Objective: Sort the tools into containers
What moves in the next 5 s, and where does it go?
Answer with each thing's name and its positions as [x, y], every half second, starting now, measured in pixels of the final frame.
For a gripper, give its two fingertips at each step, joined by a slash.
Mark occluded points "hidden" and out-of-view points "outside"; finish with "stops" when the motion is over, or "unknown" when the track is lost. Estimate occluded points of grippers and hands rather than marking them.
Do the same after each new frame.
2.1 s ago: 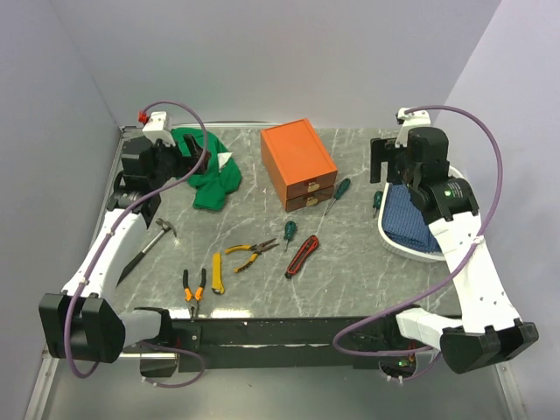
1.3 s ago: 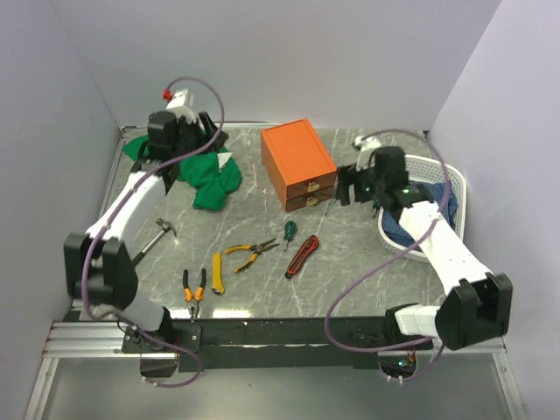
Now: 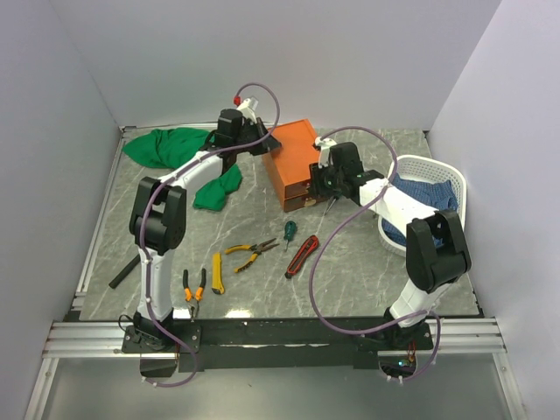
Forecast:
clear upper drawer: [305, 174] [305, 174] [305, 174] [306, 177] [312, 194] [315, 200] stops
long green screwdriver: [337, 196] [337, 196] [337, 196] [337, 196] hidden hidden [337, 196] [337, 196] [337, 196] [339, 193] [349, 173]
robot's left gripper: [281, 145]/[281, 145] [281, 145]/[281, 145] [281, 145]/[281, 145] [281, 144]/[281, 144] [282, 142]/[282, 142] [283, 136]/[283, 136] [249, 115]/[270, 108] [202, 149]/[227, 141] [190, 158]/[217, 152] [188, 159]/[215, 154] [193, 153]/[220, 148]
robot's right gripper: [309, 192]/[315, 190] [309, 203]/[327, 198] [304, 192]/[323, 187] [306, 192]/[317, 189] [316, 211]/[327, 208] [318, 225]/[339, 215] [351, 184]/[371, 185] [344, 164]/[358, 171] [339, 179]/[350, 185] [343, 185]/[349, 188] [357, 149]/[363, 152]

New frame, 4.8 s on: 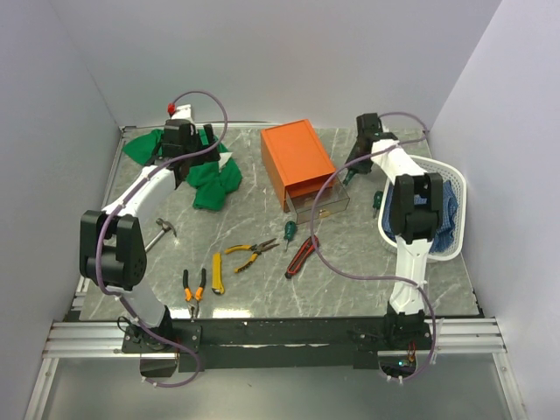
long green screwdriver: [344, 186] [359, 146] [338, 176] [326, 190] [324, 196] [321, 192] [316, 195] stops
robot's left gripper: [190, 155]/[217, 150] [195, 152]/[221, 147] [195, 160]/[220, 153] [176, 163]/[199, 152] [178, 164]/[200, 152] [180, 164]/[202, 152] [182, 161]/[203, 150] [192, 157]/[214, 146] [192, 164]/[214, 152] stops
robot's right gripper: [351, 169]/[357, 172] [366, 121]/[373, 124] [341, 162]/[348, 165] [332, 171]/[338, 175] [333, 180]/[339, 184] [331, 175]/[337, 180] [322, 161]/[339, 174] [359, 166]/[375, 172] [361, 181]/[374, 184] [366, 190]/[379, 192] [372, 192]/[384, 195]

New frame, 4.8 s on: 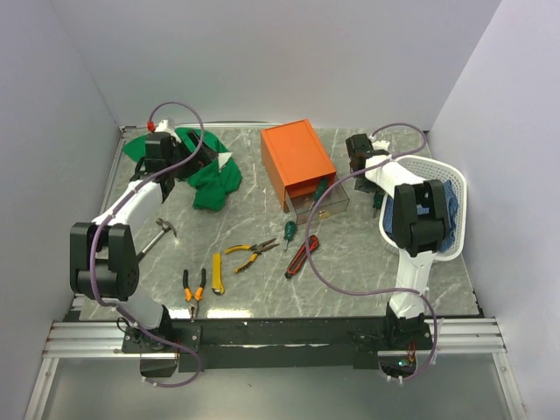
stubby green screwdriver: [377, 203] [373, 196] [368, 183] [346, 174] [329, 188] [324, 195] [320, 202] stops
stubby green screwdriver: [289, 234] [289, 234] [289, 234] [289, 234] [289, 234] [289, 234] [289, 234] [289, 234] [289, 234] [283, 236] [260, 223]
robot's left gripper: [196, 166]/[216, 154] [200, 165]/[221, 153] [204, 161]/[226, 150] [204, 156]/[226, 146] [201, 165]/[223, 155] [197, 164]/[219, 154] [216, 168]/[238, 163] [252, 224]/[271, 222] [277, 227]/[294, 227] [278, 228]/[291, 229] [257, 229]/[266, 229]
robot's right gripper: [371, 191]/[384, 193] [373, 196]/[384, 198] [365, 175]/[374, 177] [344, 148]/[353, 151] [321, 176]/[329, 179] [322, 174]/[338, 181] [315, 186]/[333, 180] [317, 197]/[334, 187] [333, 188]/[353, 182] [337, 190]/[357, 185] [337, 188]/[357, 184]

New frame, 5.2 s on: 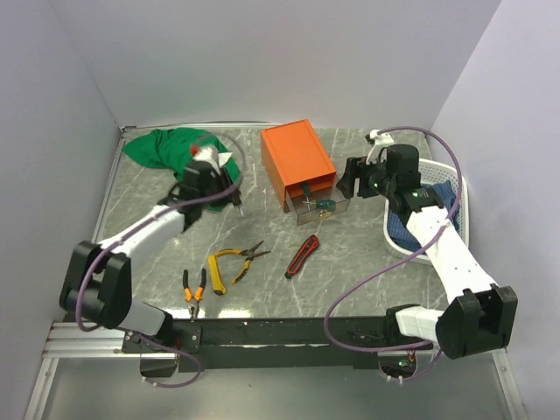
clear upper drawer: [315, 199] [315, 199] [315, 199] [315, 199] [315, 199] [315, 199] [315, 199] [315, 199] [314, 196] [309, 184] [306, 177]
stubby green screwdriver: [321, 205] [321, 205] [321, 206] [317, 208] [317, 209] [317, 209] [317, 209] [317, 209] [315, 207] [308, 196] [303, 189]
stubby green screwdriver: [238, 201] [293, 172] [315, 196] [324, 194] [320, 189] [324, 192] [324, 192] [323, 193] [321, 190] hidden hidden
robot's left gripper: [231, 194]/[240, 193] [292, 155]/[300, 160] [316, 184]/[323, 193] [286, 156]/[308, 171] [182, 197]/[209, 199] [173, 189]/[192, 193] [217, 116]/[240, 125] [269, 101]/[287, 111] [296, 137]/[296, 137] [293, 155]/[293, 155] [294, 155]/[294, 155]
robot's right gripper: [338, 184]/[359, 180] [351, 182]/[372, 181] [359, 193]/[380, 194] [360, 192]/[380, 194] [357, 193]/[376, 194] [347, 209]/[363, 199] [345, 211]/[360, 200] [333, 206]/[346, 193] [337, 219]/[344, 205] [335, 203]/[335, 203] [321, 181]/[321, 181]

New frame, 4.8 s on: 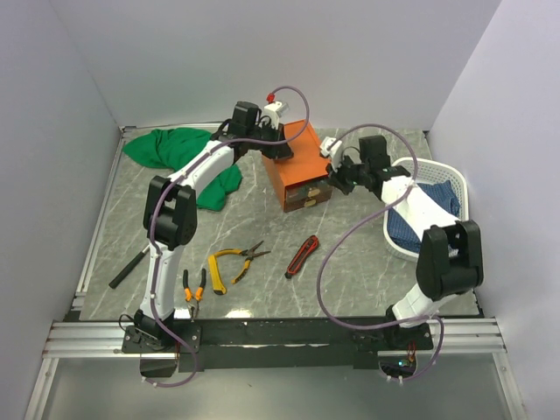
clear lower drawer: [305, 191] [305, 191] [305, 191] [305, 191] [305, 191] [305, 191] [305, 191] [305, 190] [307, 193] [312, 203] [317, 212]
robot's left gripper: [293, 155]/[293, 155] [294, 152]/[294, 152] [252, 120]/[268, 120] [250, 120]/[265, 119] [259, 117]/[272, 117] [264, 118]/[278, 118] [268, 120]/[281, 120] [268, 127]/[280, 127] stops
robot's right gripper: [327, 183]/[327, 183] [322, 182]/[322, 181] [318, 201]/[332, 191] [312, 207]/[329, 200] [314, 186]/[325, 191] [317, 196]/[323, 204] [311, 203]/[316, 212] [309, 195]/[314, 206] [312, 199]/[315, 203] [321, 214]/[324, 217] [330, 227]/[334, 231]

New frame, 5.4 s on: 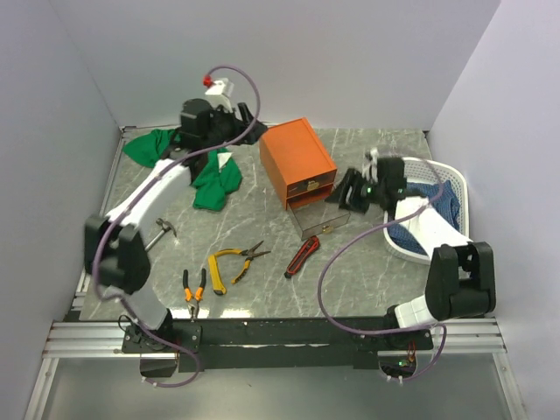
red and black utility knife: [302, 256] [302, 256] [302, 257] [302, 259] [297, 251] [306, 220] [317, 205] [317, 207] [318, 212] [318, 213] hidden
robot's left gripper: [248, 125]/[265, 127] [173, 141]/[201, 143] [129, 158]/[157, 152] [127, 164]/[152, 155] [129, 161]/[154, 153] [133, 154]/[154, 145] [132, 155]/[153, 146] [131, 155]/[152, 145] [132, 154]/[152, 145] [135, 157]/[154, 148] [125, 167]/[148, 155]
robot's right gripper: [326, 200]/[338, 206] [294, 252]/[293, 231] [301, 267]/[289, 249] [304, 268]/[295, 257] [287, 261]/[282, 253] [303, 224]/[300, 214] [315, 208]/[314, 199] [312, 211]/[313, 202] [312, 213]/[314, 200] [279, 229]/[278, 213] [231, 253]/[237, 233]

